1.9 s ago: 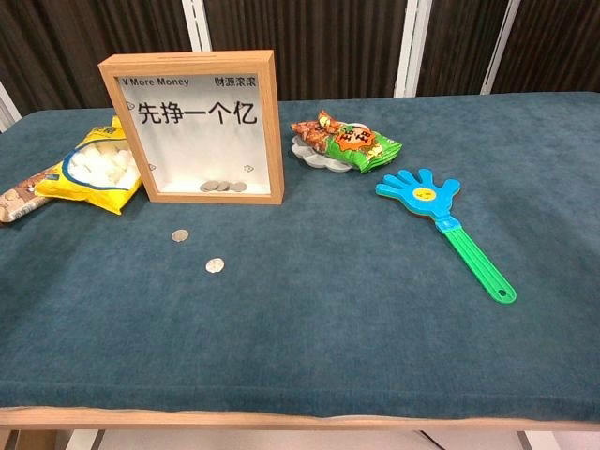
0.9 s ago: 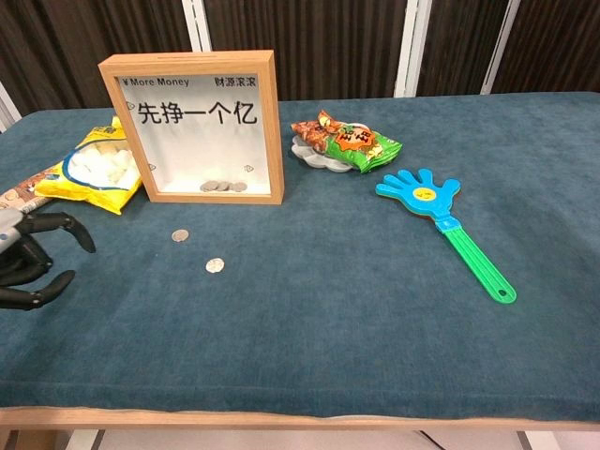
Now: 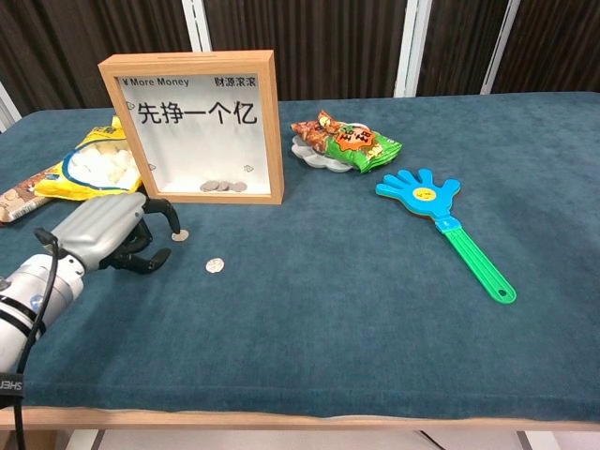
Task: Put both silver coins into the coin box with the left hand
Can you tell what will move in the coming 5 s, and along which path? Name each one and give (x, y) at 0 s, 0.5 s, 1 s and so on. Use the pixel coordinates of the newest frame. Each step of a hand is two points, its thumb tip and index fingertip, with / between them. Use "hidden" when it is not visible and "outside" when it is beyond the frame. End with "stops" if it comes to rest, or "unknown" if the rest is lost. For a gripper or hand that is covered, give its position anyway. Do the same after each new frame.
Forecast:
silver coin: (180, 235) (180, 235) (180, 235) (180, 235) (180, 236) (177, 235) (170, 234) (165, 233) (164, 229) (161, 207) (148, 117)
left robot hand: (170, 250)/(177, 233) (163, 247)/(172, 233) (169, 245)/(177, 233) (172, 243)/(182, 235) (175, 241)/(184, 235) (173, 239)/(182, 234) (169, 238)/(175, 231) (165, 236)/(168, 229) (163, 230)/(165, 225) (158, 206)/(161, 202) (143, 112)/(147, 109)

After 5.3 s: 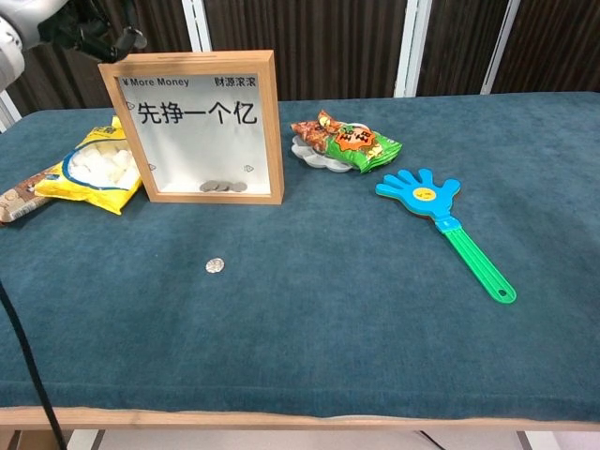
silver coin: (138, 40) (166, 28) (179, 44) (191, 96) (204, 186) stops
left robot hand: (130, 33)/(135, 29) (160, 22)/(165, 18) (174, 40)/(178, 35) (179, 46)/(187, 39) (180, 52)/(195, 39) (174, 150)/(189, 127) (179, 254)/(193, 231) (197, 281)/(208, 263) (205, 277)/(215, 261) (210, 277)/(220, 262) (212, 278)/(223, 264)

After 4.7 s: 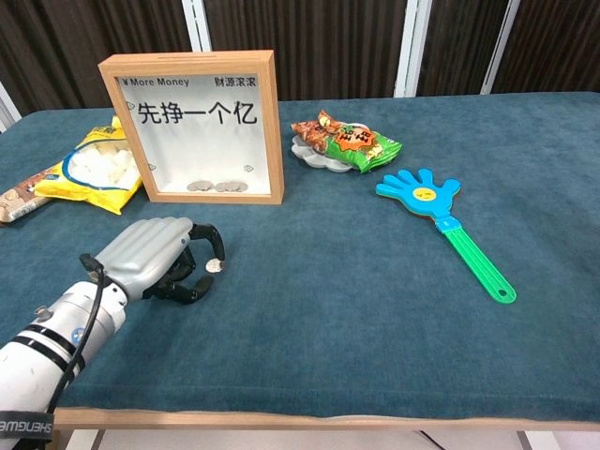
silver coin: (215, 265) (215, 264) (212, 265) (209, 263) (201, 262) (192, 252) (186, 227) (170, 151) (159, 18) (176, 40) (184, 47)
left robot hand: (212, 278)/(222, 262) (213, 278)/(223, 265) (211, 273)/(221, 265) (206, 268)/(215, 264) (202, 265)/(206, 261) (195, 256)/(197, 251) (188, 229)/(190, 225) (172, 153)/(176, 148) (166, 22)/(164, 13) (181, 43)/(182, 34) (189, 49)/(190, 40)

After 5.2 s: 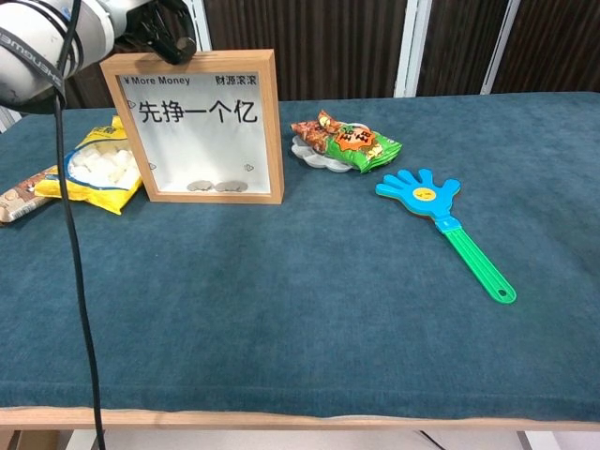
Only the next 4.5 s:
silver coin: (186, 46) (183, 46) (184, 46) (186, 46) (188, 48) (188, 49) (200, 108) (216, 186) stops
left robot hand: (190, 48)/(191, 39) (188, 47)/(189, 39) (189, 48)/(190, 40) (191, 49)/(192, 40) (192, 49)/(193, 41) (192, 48)/(193, 42) (190, 49)/(195, 43) (183, 43)/(192, 34) (167, 18)/(173, 0) outside

